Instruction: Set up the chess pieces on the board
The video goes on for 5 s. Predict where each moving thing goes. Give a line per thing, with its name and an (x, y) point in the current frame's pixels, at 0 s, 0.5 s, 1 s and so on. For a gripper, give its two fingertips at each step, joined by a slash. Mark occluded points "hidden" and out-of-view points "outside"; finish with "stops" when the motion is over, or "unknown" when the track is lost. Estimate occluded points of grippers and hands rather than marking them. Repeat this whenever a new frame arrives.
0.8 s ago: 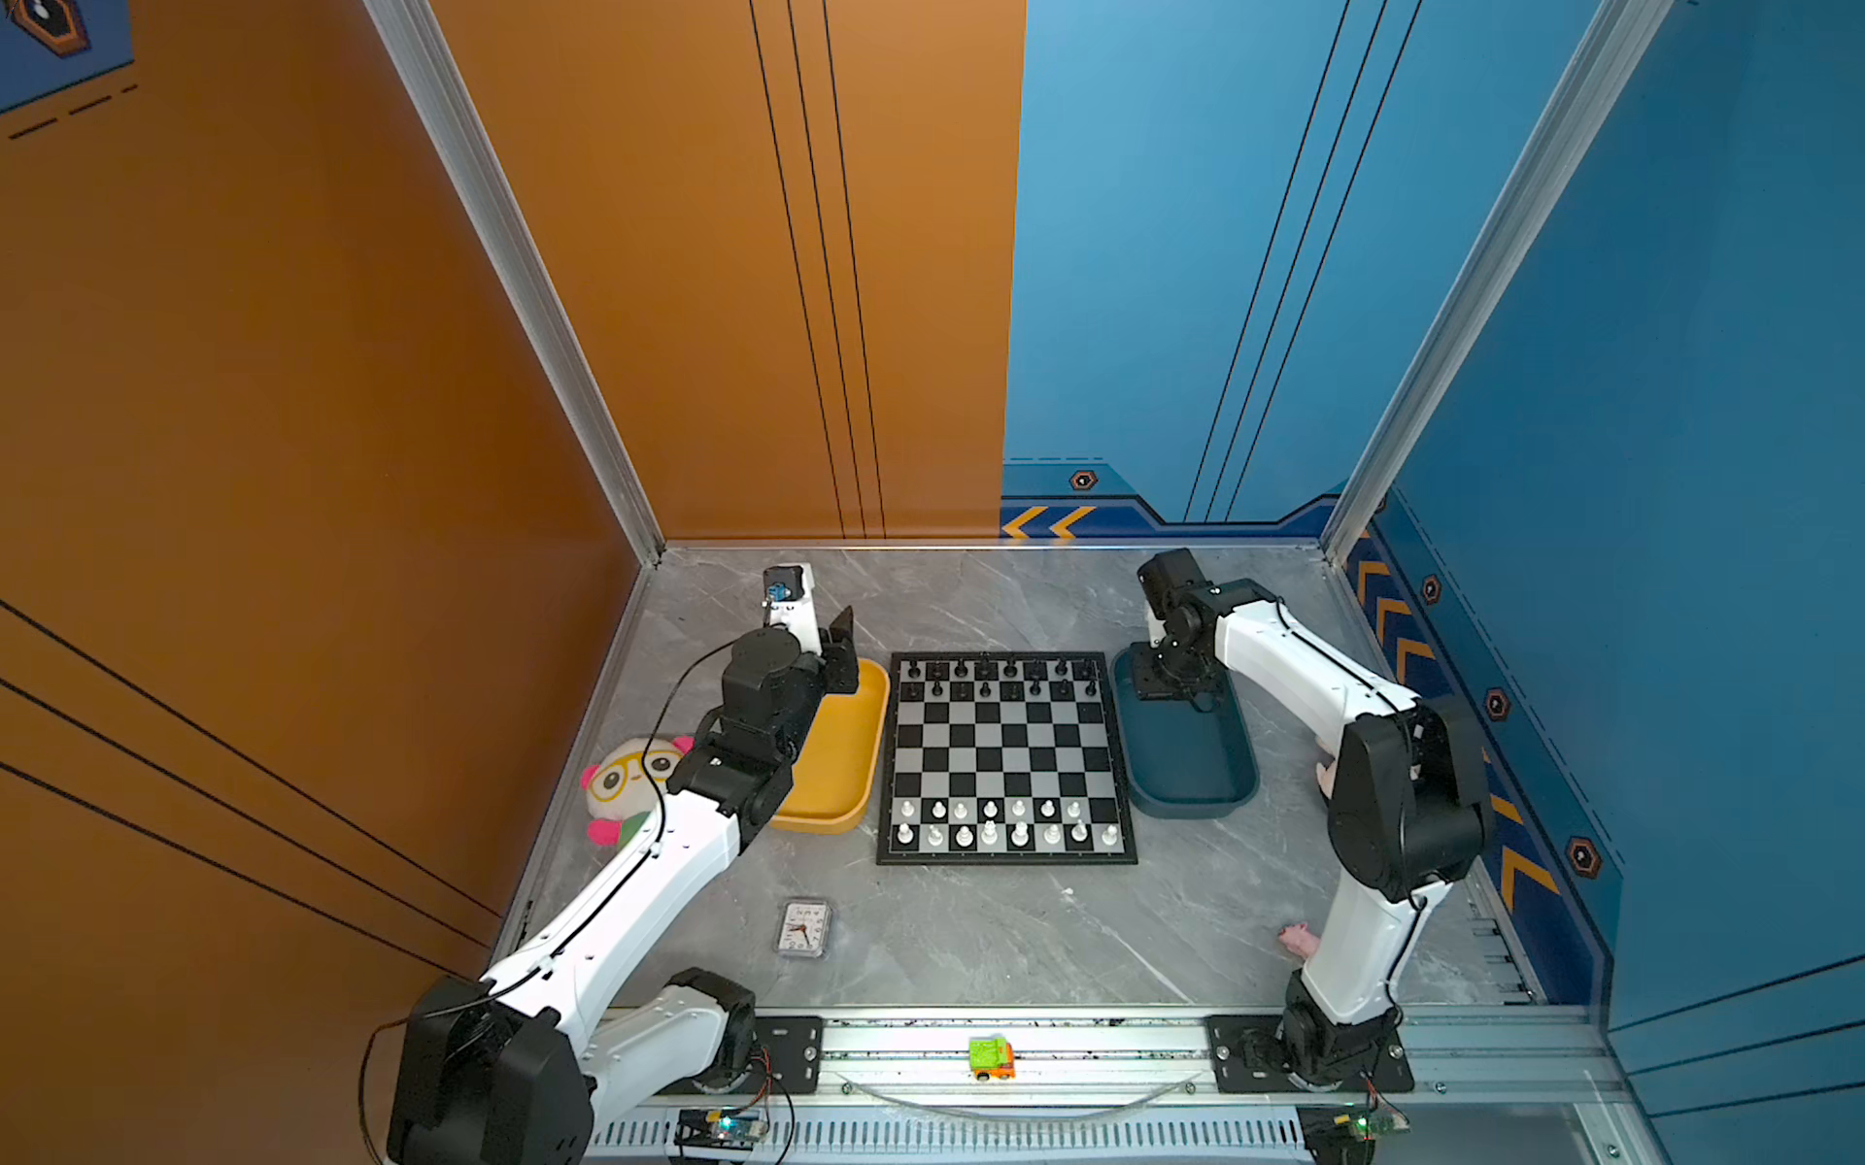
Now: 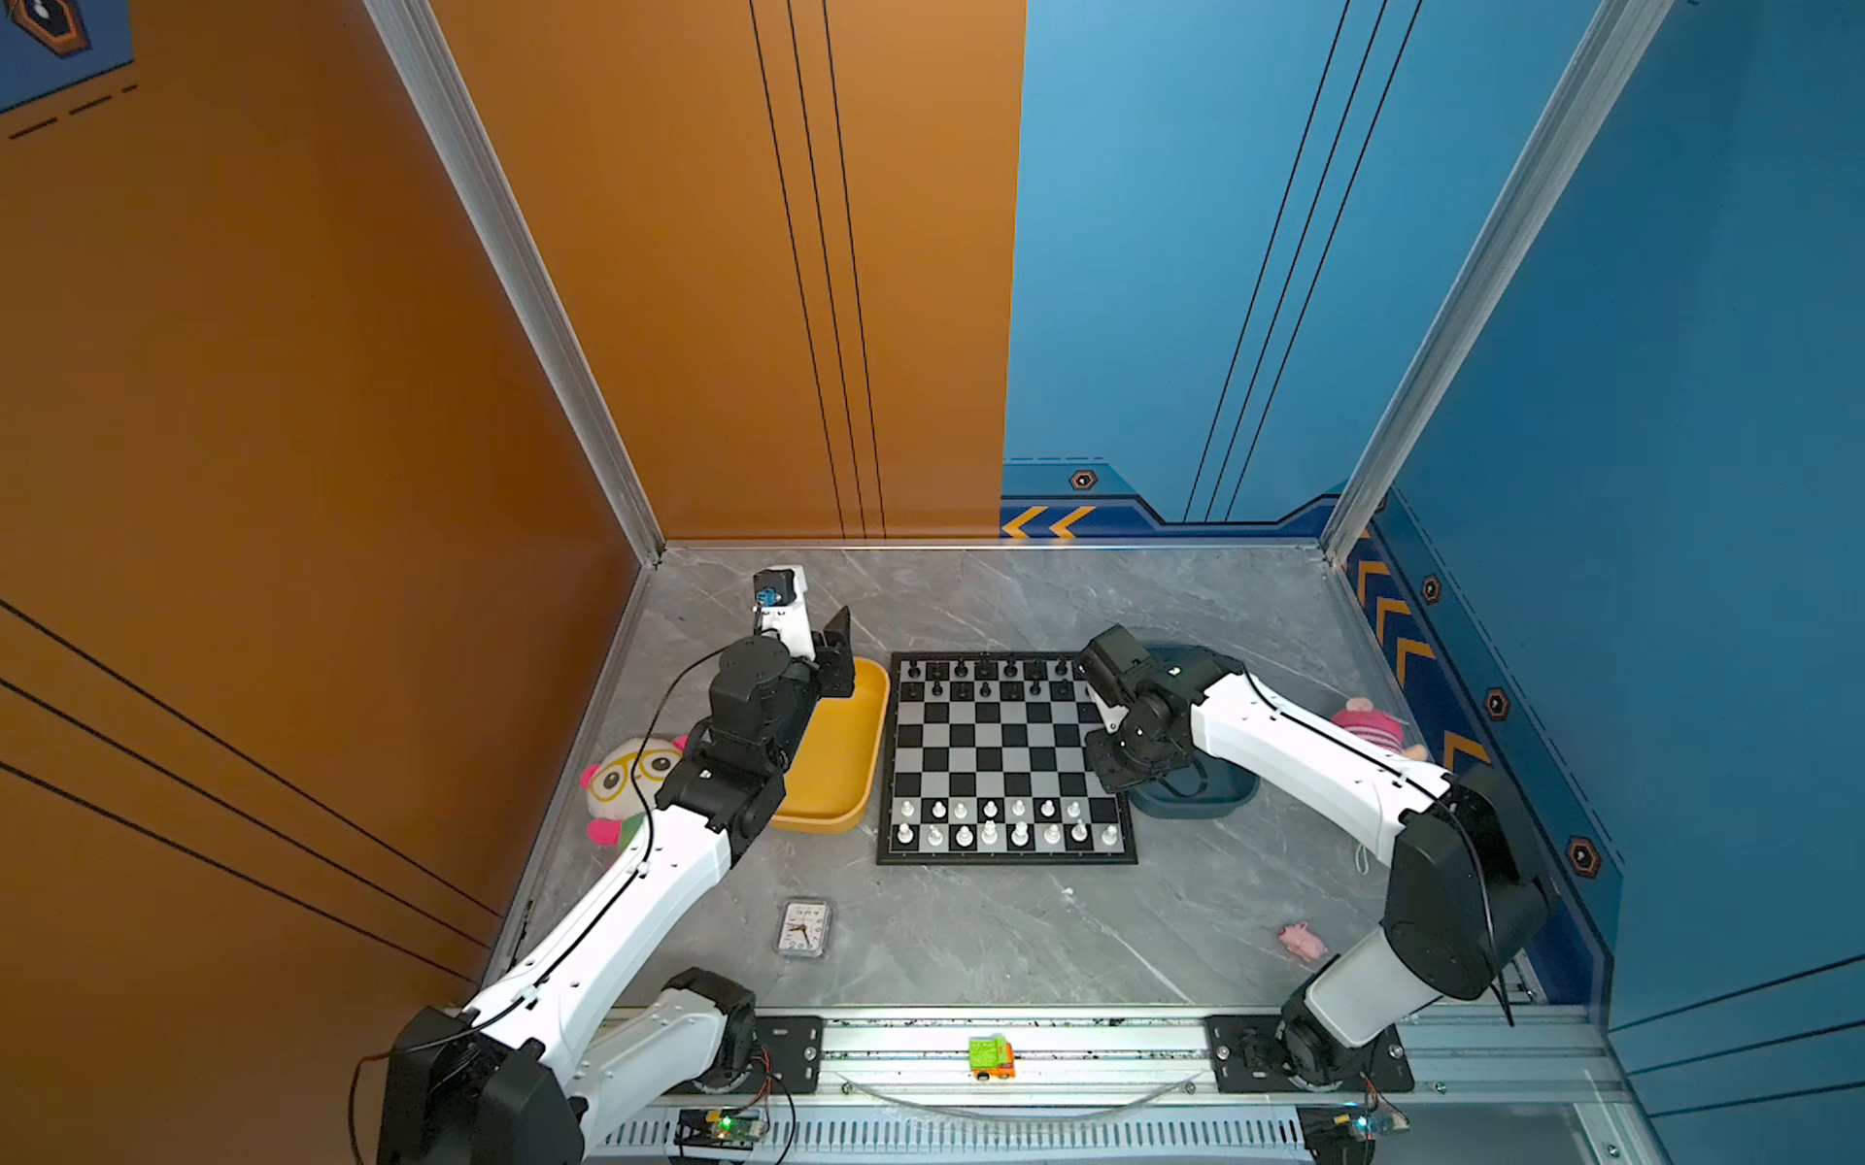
robot's left gripper: (806, 611)/(844, 611) (804, 612)/(843, 612) (804, 612)/(843, 612) (804, 612)/(843, 612) (804, 612)/(843, 612) (804, 612)/(843, 612) (804, 612)/(843, 612) (804, 612)/(843, 612) (764, 633)/(837, 631) (708, 694)/(793, 686) (705, 737)/(784, 729)
robot's right gripper: (1114, 778)/(1118, 777) (1098, 798)/(1102, 797) (1096, 811)/(1100, 810) (1095, 815)/(1098, 813) (1098, 811)/(1101, 810) (1096, 811)/(1104, 809) (1096, 815)/(1111, 811) (1097, 772)/(1121, 766) (1182, 693)/(1244, 690) (1209, 704)/(1294, 700) (1206, 722)/(1282, 722)

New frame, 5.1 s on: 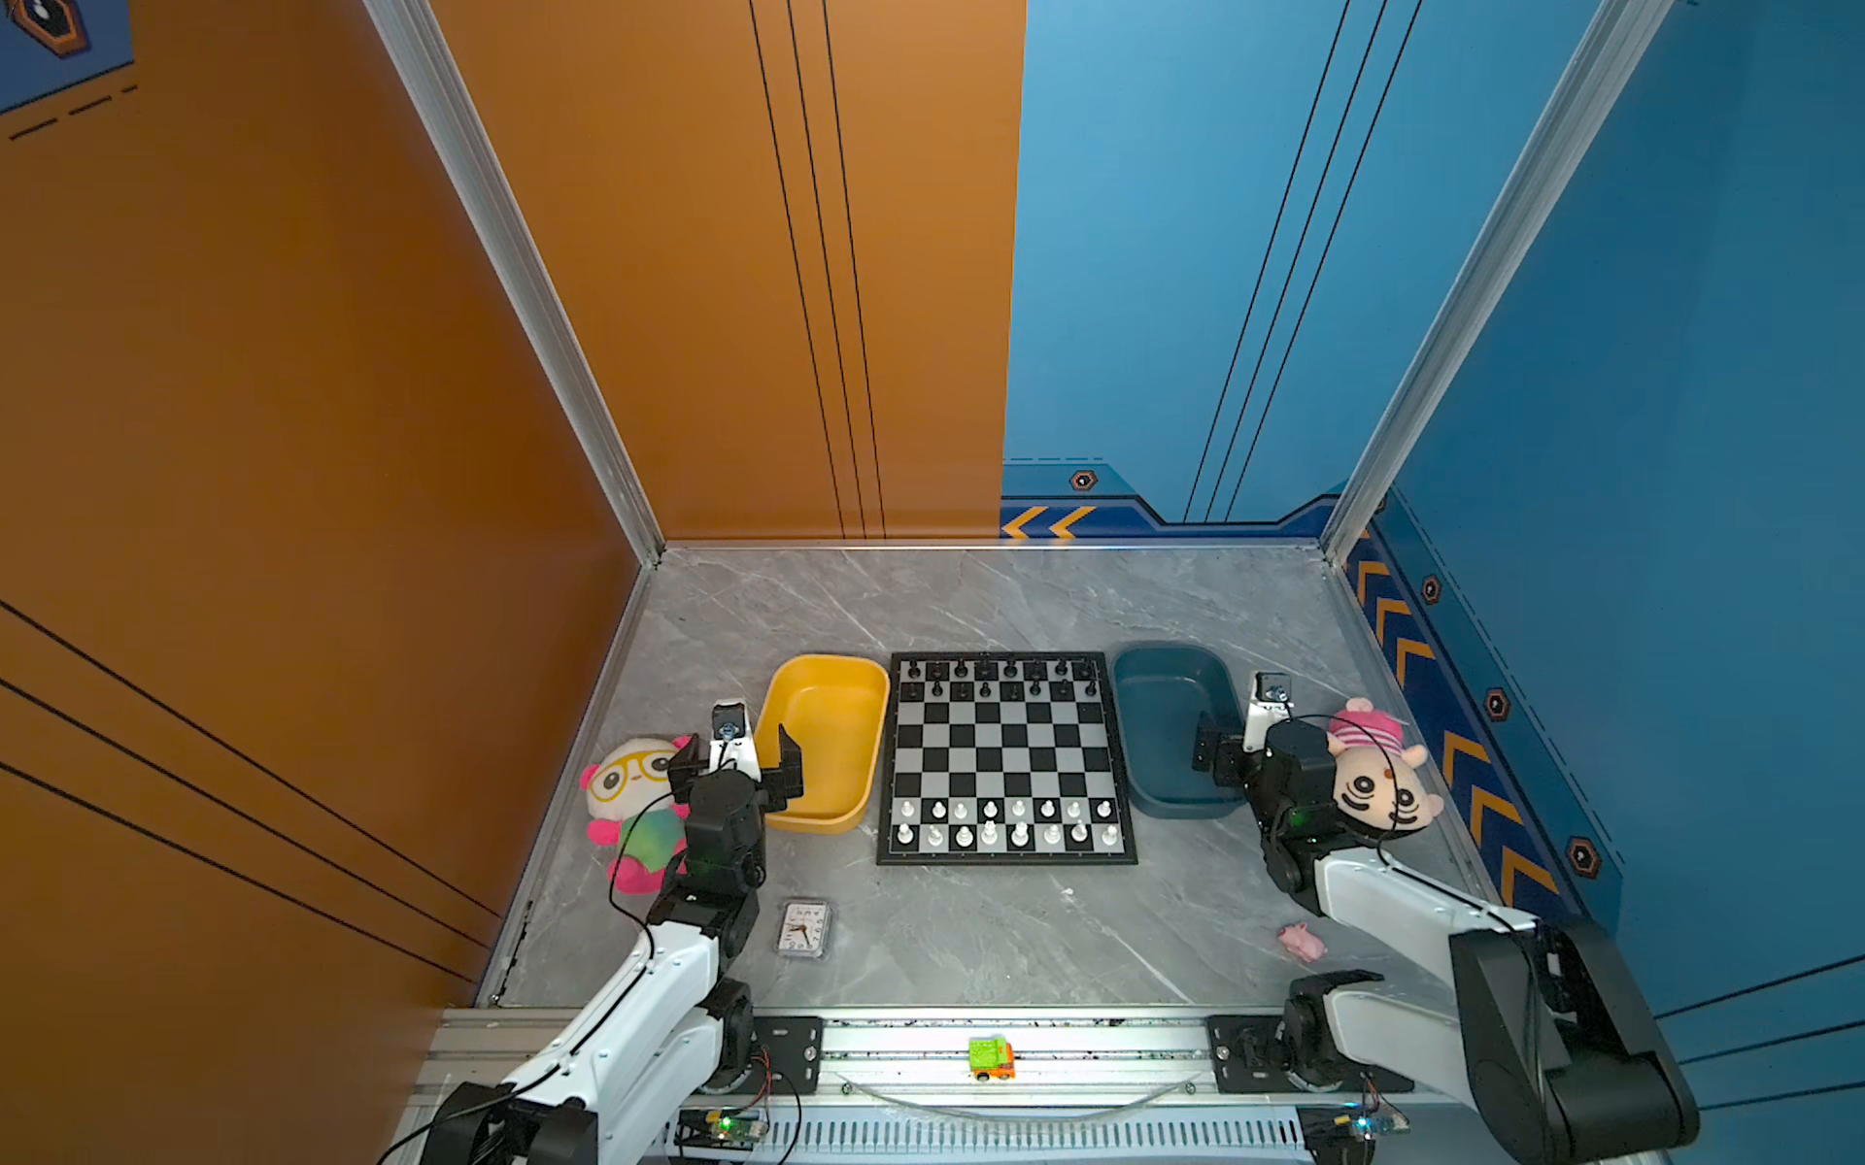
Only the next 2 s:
robot's left gripper: (701, 739)/(778, 730) (709, 736)/(782, 730) (710, 726)/(781, 720) (728, 721)/(796, 716) (736, 700)/(803, 695)

